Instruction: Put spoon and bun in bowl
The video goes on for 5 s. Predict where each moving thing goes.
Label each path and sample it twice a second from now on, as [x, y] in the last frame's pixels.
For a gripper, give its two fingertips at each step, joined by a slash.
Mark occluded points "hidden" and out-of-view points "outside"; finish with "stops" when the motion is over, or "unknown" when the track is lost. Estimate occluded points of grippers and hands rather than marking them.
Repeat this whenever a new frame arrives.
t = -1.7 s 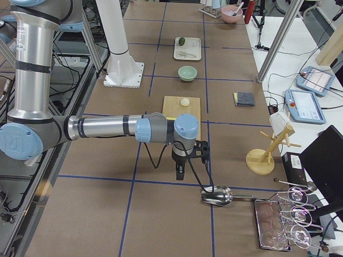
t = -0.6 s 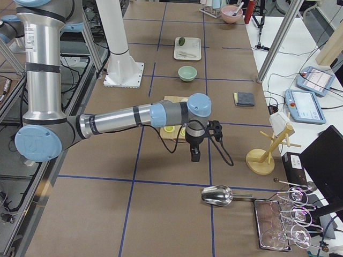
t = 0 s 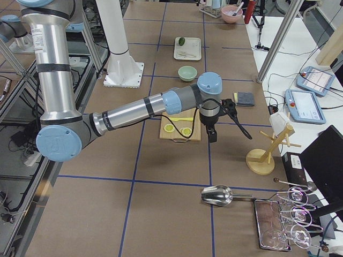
robot's left gripper: [203, 2]/[197, 6] [213, 7]/[205, 11] [210, 17]/[203, 21] [202, 32]/[197, 37] [191, 47]/[189, 52] [187, 53]/[185, 58] [190, 51]/[188, 56] [190, 52]/[189, 57] [190, 54]/[189, 57] [190, 54]/[190, 55] [193, 55]/[194, 56]

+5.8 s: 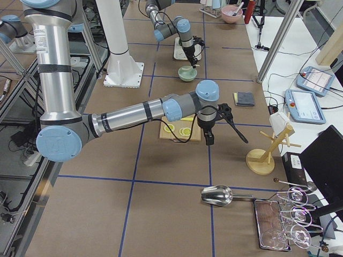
robot's left gripper: [193, 67]/[194, 68] [189, 70]/[190, 71] [187, 70]/[189, 72] [187, 58]/[188, 64] [199, 34]/[195, 41] [211, 5]/[205, 12] outside outside stops
robot's right gripper: [203, 128]/[208, 144] [203, 129]/[208, 144] [203, 129]/[208, 144] [203, 127]/[209, 142] [203, 114]/[210, 128] [202, 98]/[209, 111] [200, 88]/[206, 100] [192, 86]/[197, 97] [188, 94]/[192, 104] [186, 92]/[190, 101] [185, 96]/[188, 103]

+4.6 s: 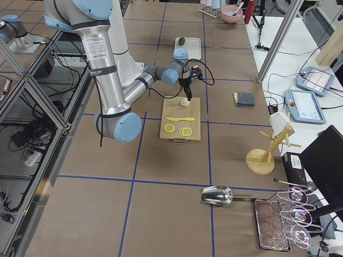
white round bun: [185, 102] [185, 102] [185, 102] [186, 97] [187, 93] [187, 83] [188, 72] [186, 75] stops
robot's right gripper: [186, 92]/[190, 101] [185, 96]/[188, 103] [184, 98]/[186, 103] [184, 100]/[185, 104] [186, 94]/[186, 94] [190, 74]/[190, 74] [188, 70]/[188, 71] [187, 70]/[187, 73] [190, 64]/[192, 71] [204, 73]/[209, 82] [212, 104]/[222, 115]

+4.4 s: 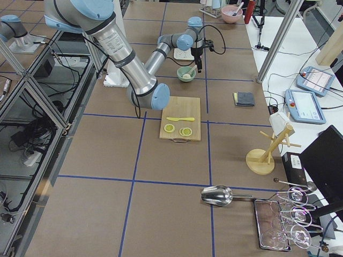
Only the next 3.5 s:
robot's right gripper: [202, 70]/[207, 79] [212, 99]/[221, 110] [199, 146]/[208, 161] [181, 165]/[186, 183] [180, 165]/[184, 184] stops

